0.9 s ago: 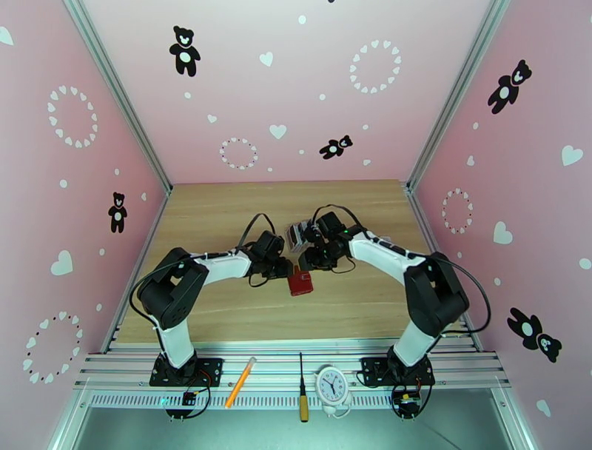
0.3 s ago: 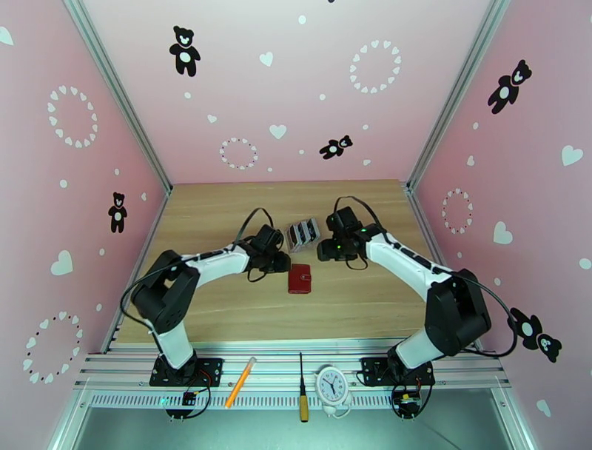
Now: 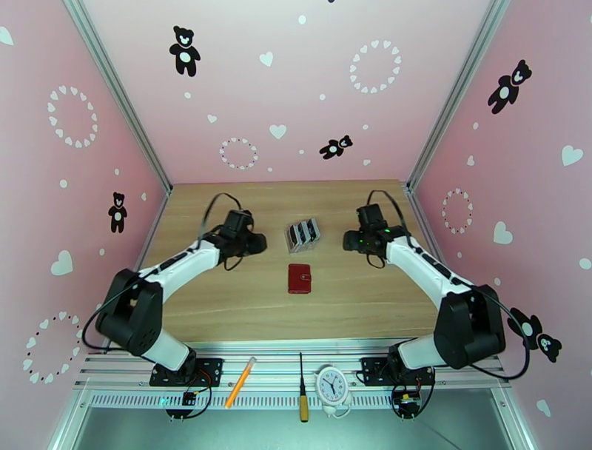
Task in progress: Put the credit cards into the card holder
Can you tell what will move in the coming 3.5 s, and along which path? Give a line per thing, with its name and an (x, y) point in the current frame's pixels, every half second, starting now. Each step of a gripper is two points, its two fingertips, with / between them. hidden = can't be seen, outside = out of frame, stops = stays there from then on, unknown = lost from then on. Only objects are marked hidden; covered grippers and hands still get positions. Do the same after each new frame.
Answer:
left gripper: (250, 240)/(259, 248) (214, 231)/(228, 237) (207, 236)/(223, 242) (201, 241)/(218, 246) (194, 246)/(213, 251) stops
right gripper: (352, 248)/(358, 242) (370, 247)/(379, 243) (370, 250)/(380, 246) (369, 253)/(380, 249) stops

